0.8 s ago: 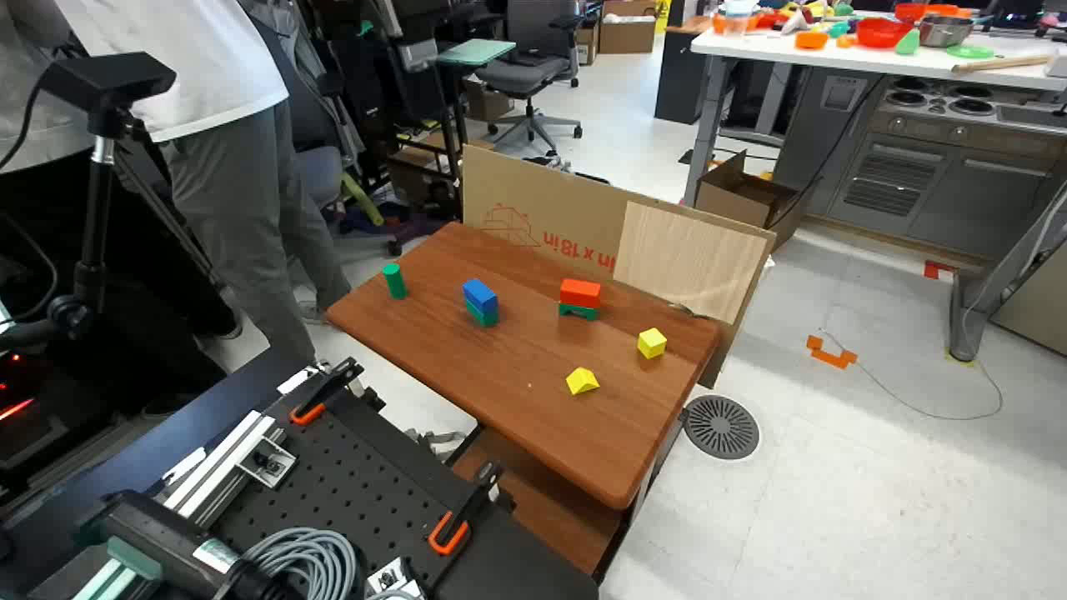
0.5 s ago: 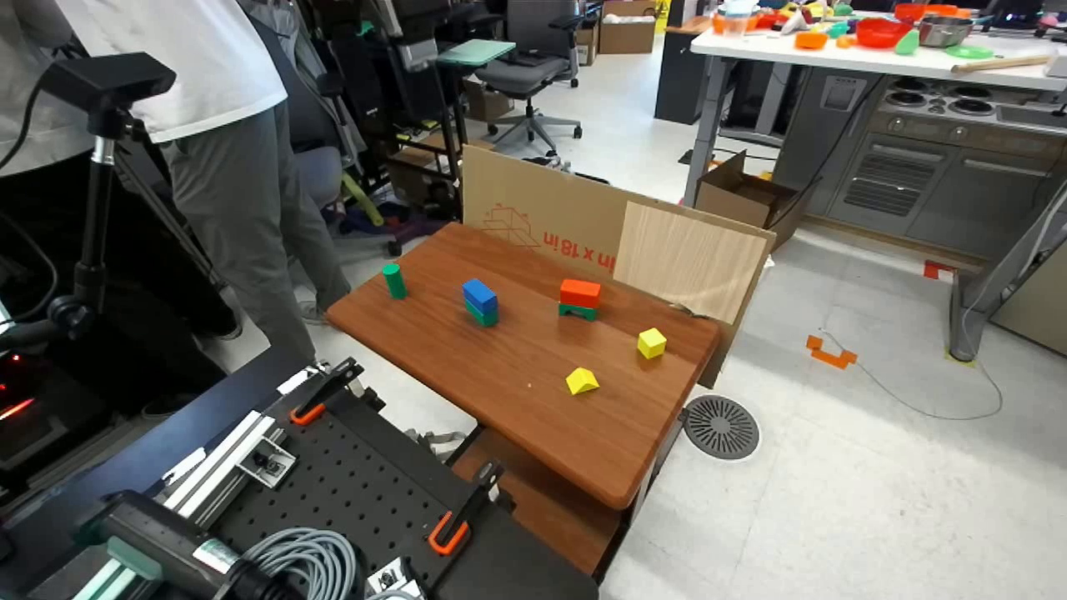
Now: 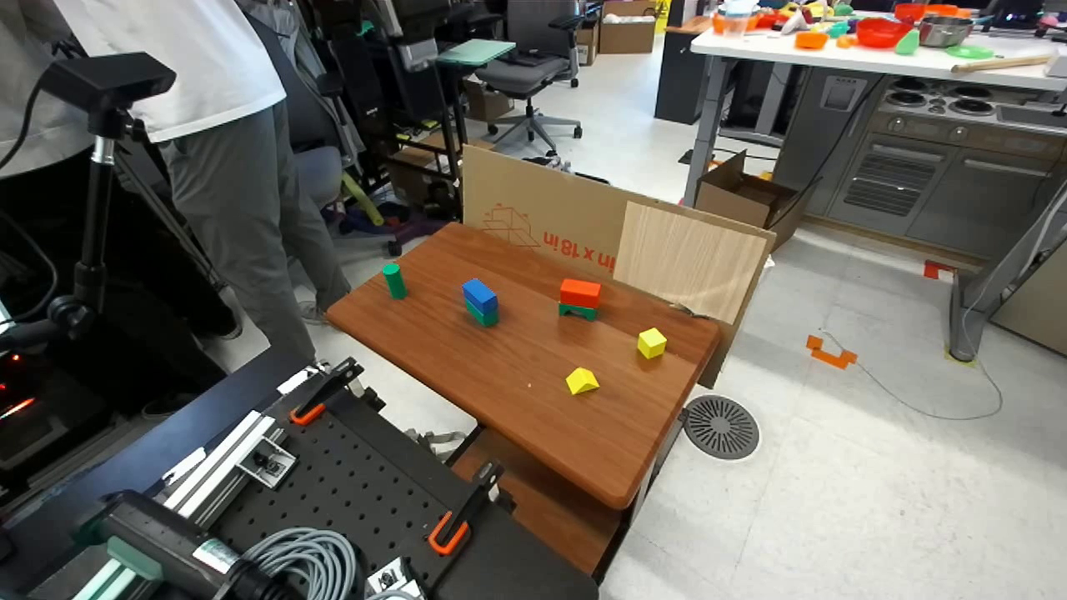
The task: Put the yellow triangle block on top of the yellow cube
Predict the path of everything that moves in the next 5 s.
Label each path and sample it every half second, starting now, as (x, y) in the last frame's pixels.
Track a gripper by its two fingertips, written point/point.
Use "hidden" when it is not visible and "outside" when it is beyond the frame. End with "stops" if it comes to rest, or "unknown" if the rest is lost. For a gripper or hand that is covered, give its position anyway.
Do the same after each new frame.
gripper: (431, 113)/(372, 99) (431, 113)/(372, 99) (431, 113)/(372, 99) (432, 122)/(376, 105) (449, 282)/(405, 242) (480, 386)/(450, 335) (515, 433)/(496, 380) (540, 432)/(522, 383) (567, 389)/(545, 345) (582, 389)/(559, 347) (588, 387)/(566, 347)

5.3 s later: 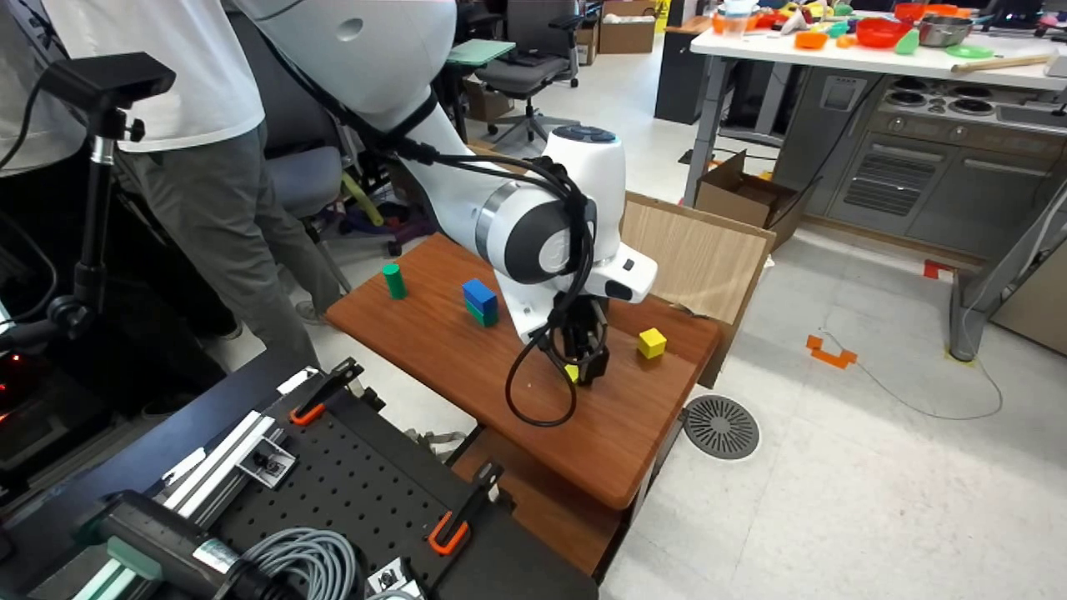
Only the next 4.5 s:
yellow triangle block: (577, 372) (580, 367) (593, 348) (616, 332) (642, 319) (651, 320) (653, 326) stops
gripper: (585, 383)/(571, 357) (587, 379)/(579, 364) (601, 358)/(593, 343) (626, 334)/(618, 320) (654, 324)/(644, 310) (665, 328)/(655, 314) (664, 338)/(654, 324) (666, 343)/(651, 320) (674, 333)/(648, 296) (624, 314)/(587, 280)

